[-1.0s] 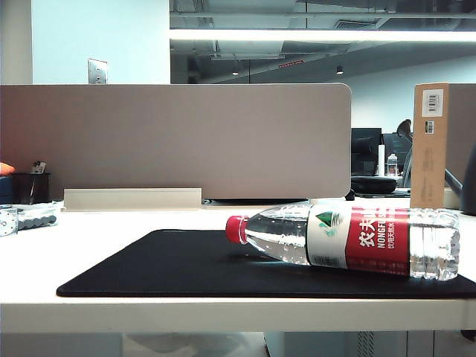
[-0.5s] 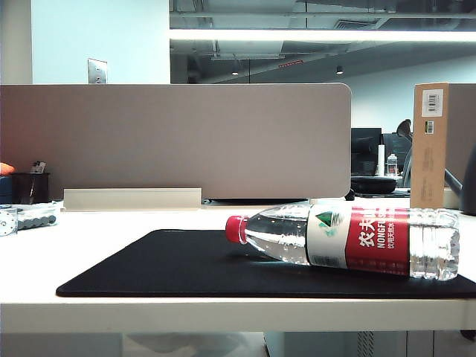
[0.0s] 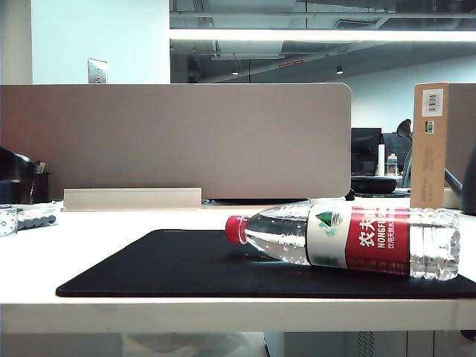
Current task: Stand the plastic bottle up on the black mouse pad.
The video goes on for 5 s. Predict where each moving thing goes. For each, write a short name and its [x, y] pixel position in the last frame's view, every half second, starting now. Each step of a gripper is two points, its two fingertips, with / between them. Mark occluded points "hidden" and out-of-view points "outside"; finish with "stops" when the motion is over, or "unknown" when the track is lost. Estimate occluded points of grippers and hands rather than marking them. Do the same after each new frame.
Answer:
clear plastic water bottle with red cap and label: [347, 239] [347, 239] [347, 239] [347, 239] [347, 239] [327, 201] [286, 122] [295, 155] [280, 162] [275, 162] [270, 163]
robot's left gripper: [29, 171]/[29, 171] [43, 177]/[43, 177] [43, 177]/[43, 177] [43, 177]/[43, 177] [43, 177]/[43, 177] [43, 176]/[43, 176] [43, 176]/[43, 176] [43, 174]/[43, 174] [43, 174]/[43, 174] [41, 161]/[41, 161] [35, 151]/[35, 151]
robot's right gripper: outside outside [380, 77]/[404, 93] [300, 164]/[328, 177] [293, 258]/[314, 251] [277, 231]/[287, 229] [231, 76]/[245, 87] [272, 129]/[289, 135] [255, 136]/[276, 145] [241, 110]/[276, 128] [248, 17]/[281, 49]

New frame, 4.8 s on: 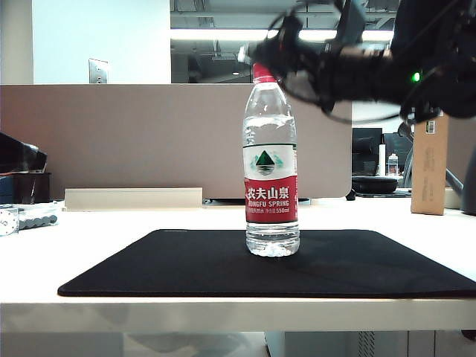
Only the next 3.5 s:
robot's left gripper: [41, 161]/[41, 161] [1, 141]/[1, 141] outside stops
robot's right gripper: [244, 51]/[279, 78] outside outside outside outside outside outside outside

